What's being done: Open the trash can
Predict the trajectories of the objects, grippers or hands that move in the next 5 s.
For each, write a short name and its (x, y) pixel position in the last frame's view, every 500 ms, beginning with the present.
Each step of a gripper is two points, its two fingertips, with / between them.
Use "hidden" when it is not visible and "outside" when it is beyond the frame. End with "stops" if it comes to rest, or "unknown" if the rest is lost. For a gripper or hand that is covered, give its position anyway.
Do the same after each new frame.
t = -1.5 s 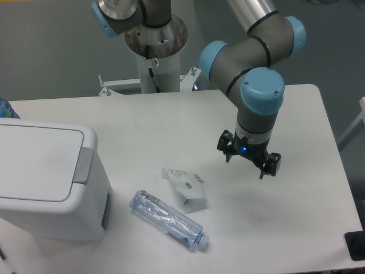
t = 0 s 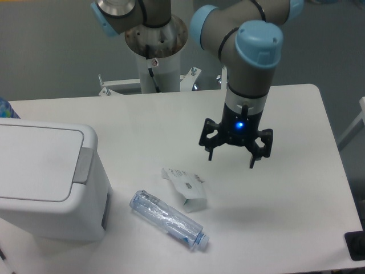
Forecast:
white trash can lid: (36, 163) (36, 163) (36, 163) (36, 163) (36, 163) (36, 163) (32, 159) (25, 154) hidden hidden hidden
gripper: (251, 169)/(212, 163) (239, 175)/(198, 170) (208, 187)/(163, 181) (161, 183)/(114, 174) (136, 188)/(90, 176) (131, 188)/(86, 177) (131, 190)/(87, 179) (131, 189)/(86, 179) (129, 190)/(85, 179) (129, 190)/(84, 179) (192, 192)/(149, 186)

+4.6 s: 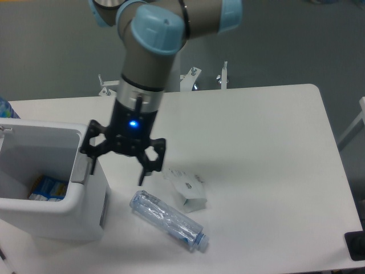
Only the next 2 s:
gripper: (130, 190)/(85, 179) (216, 190)/(174, 185) (271, 188)/(231, 185) (283, 182)/(243, 180) (276, 177)/(238, 169)

